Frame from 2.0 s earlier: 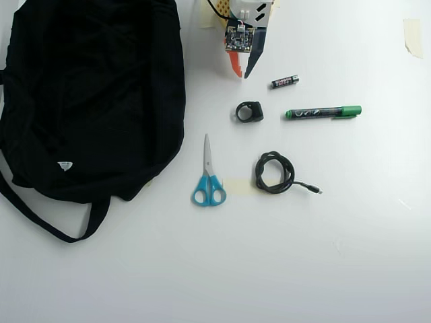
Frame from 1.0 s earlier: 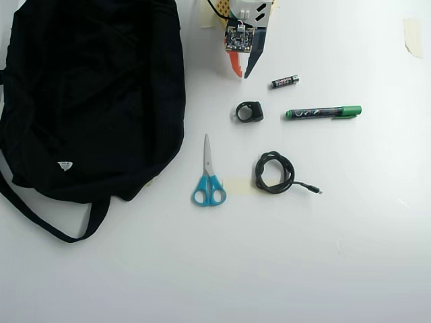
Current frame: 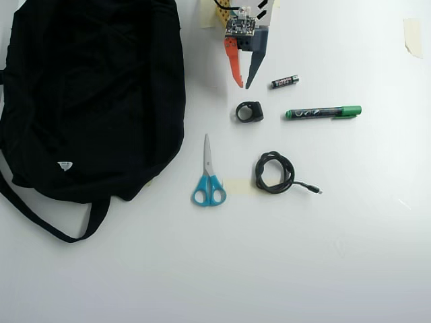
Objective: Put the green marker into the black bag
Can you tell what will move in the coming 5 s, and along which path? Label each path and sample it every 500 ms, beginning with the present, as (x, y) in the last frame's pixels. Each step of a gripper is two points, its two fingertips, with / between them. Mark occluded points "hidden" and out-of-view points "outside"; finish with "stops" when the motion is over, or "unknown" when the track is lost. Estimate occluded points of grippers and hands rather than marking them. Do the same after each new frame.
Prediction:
gripper: (248, 88)/(248, 89) (262, 104)/(262, 104) (274, 143)/(274, 143) (280, 184)/(280, 184) (283, 199)/(283, 199) (282, 199)/(282, 199) (270, 197)/(270, 197) (279, 172)/(279, 172) (277, 138)/(277, 138) (277, 121)/(277, 121) (281, 122)/(281, 122)

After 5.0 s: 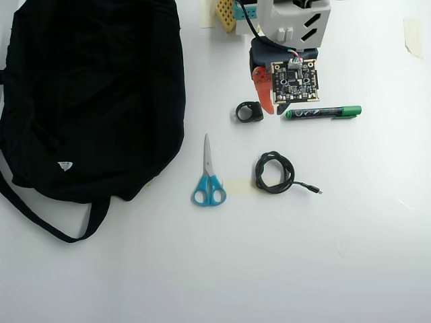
gripper: (281, 122)/(281, 122) (316, 103)/(316, 103) (340, 92)/(340, 92) (355, 83)/(355, 83) (357, 77)/(357, 77) (356, 77)/(356, 77) (356, 77)/(356, 78) (356, 77)/(356, 78) (345, 82)/(345, 82) (338, 82)/(338, 82) (340, 80)/(340, 80)

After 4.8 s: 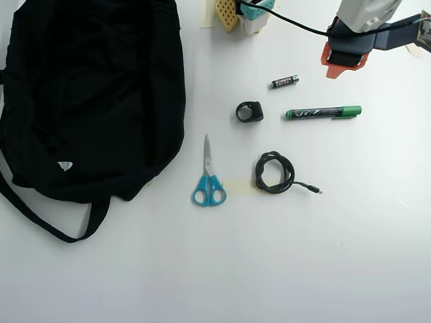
gripper: (337, 82)/(337, 82) (334, 80)/(334, 80) (337, 91)/(337, 91) (339, 101)/(342, 107) (332, 101)/(341, 126) (324, 101)/(330, 126) (323, 101)/(331, 125) (319, 102)/(326, 125) (321, 105)/(328, 129) stops

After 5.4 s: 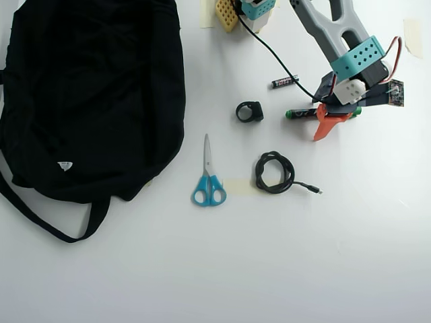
green marker: (324, 112) (324, 112) (324, 109) (324, 109) (324, 110) (329, 112) (337, 116) (342, 123) (345, 136) (337, 147) (326, 139)
gripper: (320, 107)/(327, 130) (321, 108)/(324, 119) (322, 109)/(324, 113) (322, 109)/(324, 113) (322, 109)/(324, 113) (328, 113)/(329, 117) (334, 114)/(336, 118) (338, 115)/(340, 119) (345, 130)/(345, 134) (336, 151)/(336, 155) (326, 136)/(325, 140)

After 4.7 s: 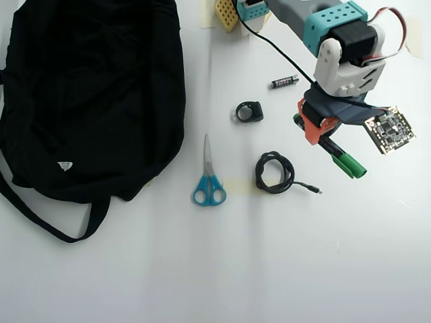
green marker: (330, 146) (323, 133) (295, 118) (261, 104) (222, 96) (162, 77) (106, 29) (94, 47) (88, 60) (89, 67) (89, 67)
gripper: (330, 143)/(329, 147) (324, 132)/(322, 136) (306, 118)/(304, 122) (266, 110)/(263, 112) (230, 104)/(226, 105) (172, 89)/(167, 88) (113, 43)/(108, 39) (65, 38)/(61, 34) (75, 53)/(66, 45) (93, 69)/(93, 69) (243, 83)/(243, 83)

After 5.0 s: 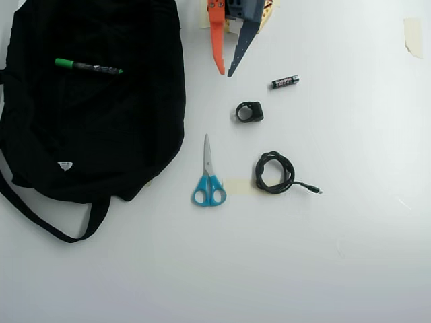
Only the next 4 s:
gripper: (243, 83)/(243, 83) (257, 88)/(257, 88) (252, 90)/(252, 90) (249, 76)/(249, 76) stops

